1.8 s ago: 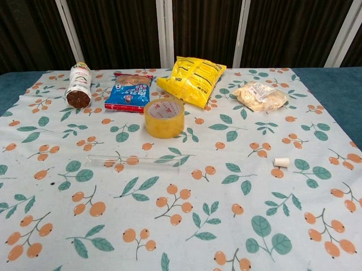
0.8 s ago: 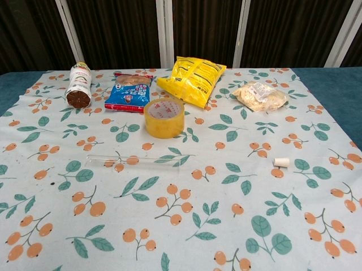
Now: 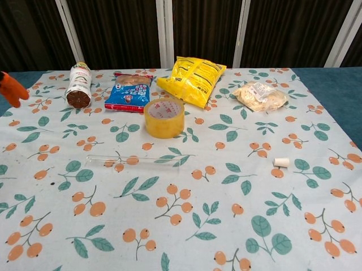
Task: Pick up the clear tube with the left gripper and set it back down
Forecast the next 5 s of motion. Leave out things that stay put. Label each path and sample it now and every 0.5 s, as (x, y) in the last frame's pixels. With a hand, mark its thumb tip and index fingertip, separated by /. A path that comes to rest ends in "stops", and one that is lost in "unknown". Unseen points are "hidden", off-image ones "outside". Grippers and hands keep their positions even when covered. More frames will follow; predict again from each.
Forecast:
clear glass test tube: (133, 162) (133, 162) (133, 162) (133, 162) (133, 162) (133, 162) (133, 163) (133, 156) (133, 142) (130, 115) (110, 79)
left robot hand: (0, 130)/(18, 106) (58, 151)/(67, 129) (99, 164)/(100, 144) (113, 164)/(112, 148) (123, 167)/(121, 152) (127, 169)/(125, 155) (128, 169)/(125, 157) (129, 161)/(124, 150) (130, 148)/(123, 139) (121, 123)/(115, 115) (103, 88)/(96, 82)

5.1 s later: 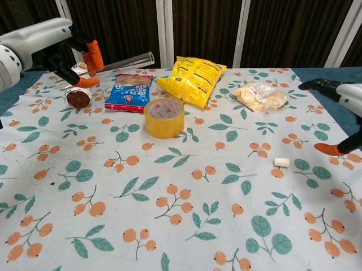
clear glass test tube: (105, 71) (94, 64) (97, 64) (98, 67) (98, 66) (97, 66) (98, 67) (102, 68) (122, 65) (140, 59) (155, 59)
white rubber stopper: (282, 163) (282, 163) (282, 163) (282, 163) (282, 163) (282, 163) (281, 163) (283, 155) (283, 97) (284, 48) (277, 21)
left robot hand: (98, 81)/(92, 75) (88, 73)/(82, 68) (92, 73)/(85, 68) (93, 75)/(86, 70) (92, 74)/(86, 70) (91, 73)/(86, 69) (92, 75)/(87, 70) (97, 76)/(90, 71) (116, 73)/(109, 68) (136, 69)/(128, 67) (151, 69)/(142, 67)
right robot hand: (316, 146)/(300, 87) (286, 167)/(271, 121) (282, 160)/(276, 138) (280, 164)/(275, 144) (283, 167)/(279, 149) (284, 170)/(282, 154) (282, 170)/(282, 157) (283, 160)/(282, 149) (284, 104)/(283, 91) (285, 55)/(284, 41) (279, 28)/(275, 13)

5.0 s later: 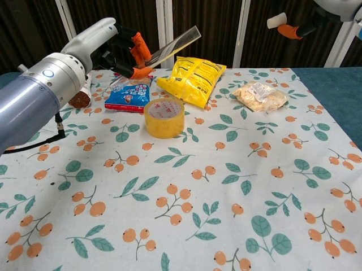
clear glass test tube: (155, 59) (159, 56) (159, 56) (160, 56) (164, 55) (166, 56) stops
white rubber stopper: (277, 21) (260, 18) (241, 23) (236, 17) (228, 18) (222, 18) (223, 19) stops
left robot hand: (151, 69)/(142, 67) (155, 66)/(146, 64) (156, 67)/(147, 65) (156, 66)/(147, 65) (160, 65)/(150, 64) (163, 66)/(153, 65) stops
right robot hand: (279, 28)/(275, 13) (263, 26)/(258, 10) (245, 29)/(238, 15) (240, 23)/(233, 9) (231, 25)/(224, 11) (225, 26)/(219, 11) (226, 26)/(219, 11) (225, 27)/(218, 12) stops

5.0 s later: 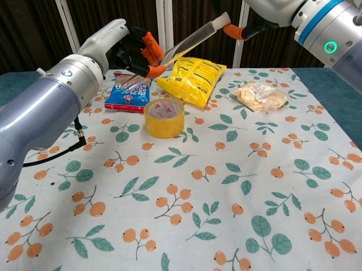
clear glass test tube: (169, 57) (171, 54) (174, 54) (174, 53) (173, 54) (161, 69) (152, 103) (147, 136) (133, 154) (120, 163) (120, 164)
white rubber stopper: (221, 21) (219, 21) (219, 20) (221, 19) (221, 22) (212, 43) (203, 95) (195, 141) (182, 158) (171, 164) (171, 163)
left robot hand: (165, 67)/(155, 66) (167, 66)/(158, 64) (171, 64)/(161, 63) (172, 63)/(161, 61) (170, 64)/(160, 63) (158, 78)/(148, 77) (147, 110)/(138, 106) (140, 142)/(133, 137) (126, 158)/(124, 148) (105, 160)/(110, 141) (92, 155)/(100, 126)
right robot hand: (225, 28)/(217, 14) (222, 28)/(215, 14) (223, 27)/(216, 13) (225, 26)/(219, 10) (239, 27)/(233, 3) (271, 34)/(263, 5) (291, 33)/(283, 2) (299, 30)/(292, 0) (300, 34)/(293, 1) (306, 43)/(298, 6) (315, 50)/(306, 11)

